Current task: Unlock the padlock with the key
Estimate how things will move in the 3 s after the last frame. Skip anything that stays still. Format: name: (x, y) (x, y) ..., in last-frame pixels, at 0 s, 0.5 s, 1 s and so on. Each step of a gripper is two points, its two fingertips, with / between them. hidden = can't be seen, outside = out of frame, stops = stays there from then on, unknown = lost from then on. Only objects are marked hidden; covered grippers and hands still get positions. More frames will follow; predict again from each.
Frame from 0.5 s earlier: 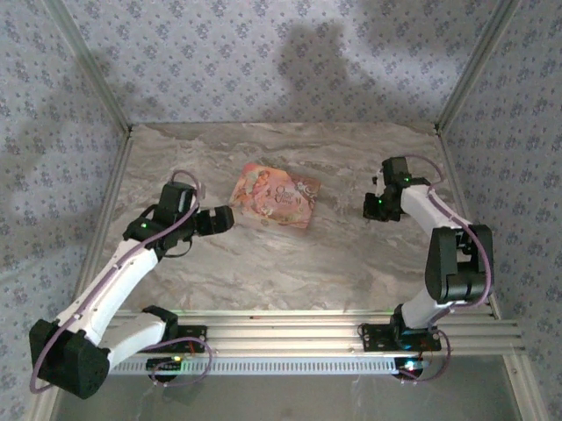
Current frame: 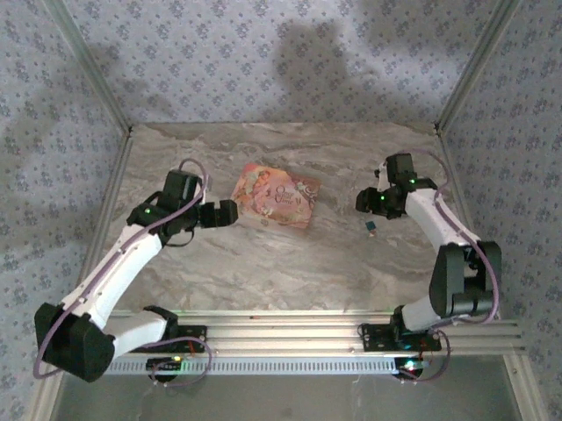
robot's left gripper: (203, 215)/(232, 211) (177, 196)/(208, 191) (154, 215)/(186, 210) (165, 206)/(196, 205) (158, 204)/(187, 201) stops
robot's right gripper: (360, 206)/(375, 209) (376, 200)/(409, 203) (389, 215)/(421, 222) (389, 209)/(419, 216) (380, 194)/(411, 198) stops

